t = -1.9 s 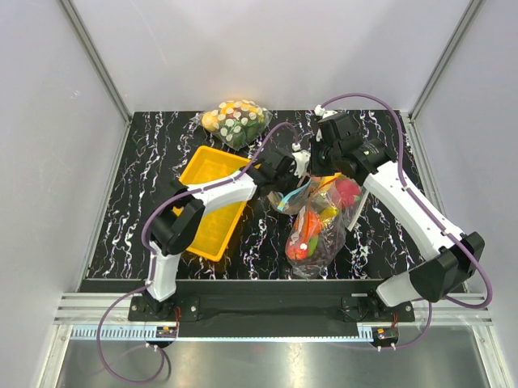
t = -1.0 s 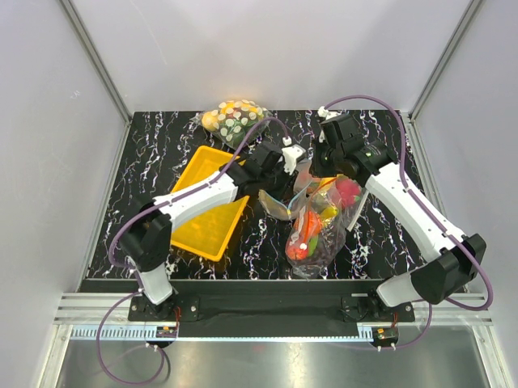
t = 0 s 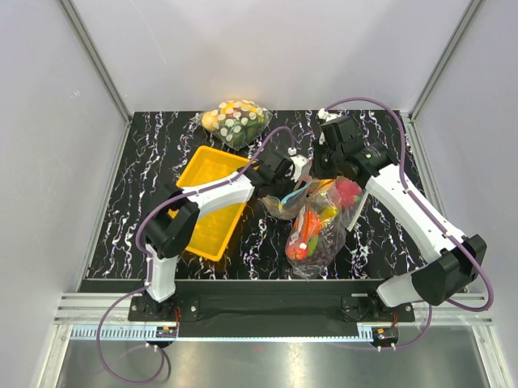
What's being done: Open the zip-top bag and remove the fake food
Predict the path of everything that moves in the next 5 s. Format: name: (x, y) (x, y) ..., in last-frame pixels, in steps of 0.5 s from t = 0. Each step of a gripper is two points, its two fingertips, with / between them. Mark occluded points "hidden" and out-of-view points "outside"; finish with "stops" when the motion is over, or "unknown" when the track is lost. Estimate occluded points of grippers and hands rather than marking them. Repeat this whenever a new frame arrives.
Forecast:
dark red fake apple: hidden hidden hidden (283, 184) (271, 154) (215, 150) (214, 168) (215, 180) stops
robot's left gripper: (280, 196)/(297, 207) (283, 198)/(296, 207) (283, 192)/(296, 201) (278, 180)/(292, 190) (262, 149)/(278, 157) (196, 145)/(214, 147) (205, 165)/(221, 166) (206, 171)/(227, 172) (208, 150)/(227, 153) (287, 156)/(294, 164) (284, 185)/(292, 192)

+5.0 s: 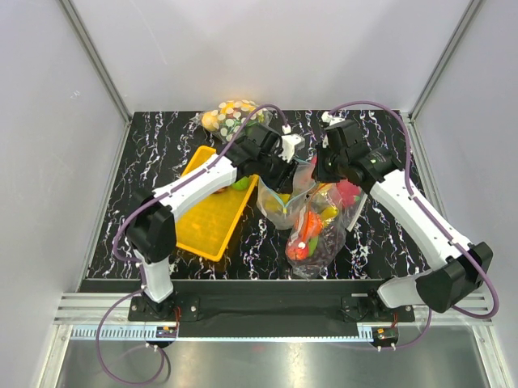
clear zip-top bag with blue zipper: (284, 192) (284, 194) (286, 196) (286, 196) (288, 194) (290, 193) (291, 185) (289, 178) (285, 175) (282, 174) (282, 171)
yellow fake starfruit: (278, 200) (278, 200) (278, 200) (278, 199) (278, 197) (278, 195) (278, 188) hidden hidden hidden hidden
robot's left gripper: (284, 185)/(292, 192) (283, 188)/(291, 196) (289, 195)/(296, 203) (290, 197)/(299, 206) (295, 196)/(304, 205) (283, 192)/(295, 202) (277, 177)/(293, 192) (278, 170)/(294, 184) (270, 173)/(286, 186) (271, 174)/(287, 187) (271, 164)/(288, 175)
robot's right gripper: (314, 176)/(314, 176) (310, 175)/(310, 175) (307, 172)/(307, 172) (307, 172)/(307, 172) (309, 172)/(309, 172) (311, 172)/(311, 172) (308, 172)/(308, 172) (304, 173)/(304, 173) (311, 147)/(323, 148) (312, 141)/(322, 144) (305, 150)/(313, 154)

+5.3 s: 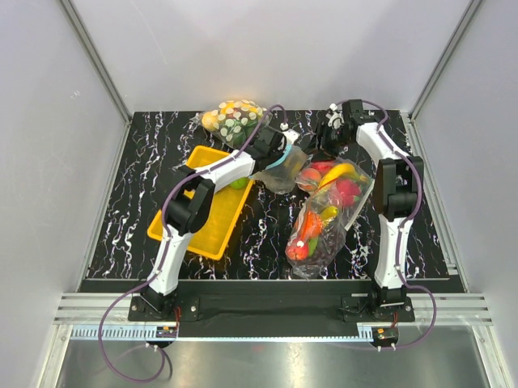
clear zip-top bag with blue zipper: (282, 169) (281, 169) (280, 170) (280, 169) (281, 168) (281, 168) (280, 170) (276, 174) (274, 176) (273, 178) (272, 180)
yellow fake starfruit: (289, 163) (290, 165) (288, 165) (288, 164) (289, 165) (289, 167) (289, 172) (282, 180) (278, 181) (275, 181) (271, 180)
robot's left gripper: (271, 166)/(288, 177) (277, 173)/(287, 179) (278, 179)/(280, 180) (278, 167)/(292, 175) (278, 169)/(293, 177) (278, 170)/(293, 178) (278, 175)/(289, 181) (274, 179)/(285, 185) (271, 179)/(283, 185) (270, 177)/(282, 183) (266, 176)/(278, 182)
robot's right gripper: (302, 156)/(311, 160) (298, 166)/(298, 166) (298, 167)/(298, 167) (298, 165)/(299, 165) (300, 143)/(304, 146) (296, 163)/(297, 164) (295, 164)/(298, 165) (314, 150)/(322, 152) (293, 143)/(305, 143) (280, 155)/(293, 154) (283, 157)/(283, 157)

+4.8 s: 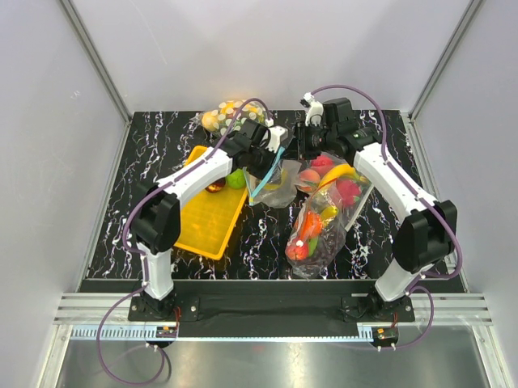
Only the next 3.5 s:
yellow fake starfruit: (273, 180) (267, 180) (262, 176) hidden hidden hidden (225, 208) (227, 207)
robot's left gripper: (267, 175)/(280, 182) (260, 178)/(273, 184) (257, 173)/(269, 179) (256, 161)/(269, 167) (224, 190)/(238, 194) (220, 198)/(234, 201) (216, 197)/(239, 203) (208, 157)/(235, 161)
robot's right gripper: (282, 157)/(285, 157) (283, 161)/(283, 161) (287, 167)/(287, 167) (288, 170)/(288, 170) (289, 171)/(289, 171) (289, 172)/(289, 172) (287, 173)/(292, 173) (292, 159)/(311, 158)

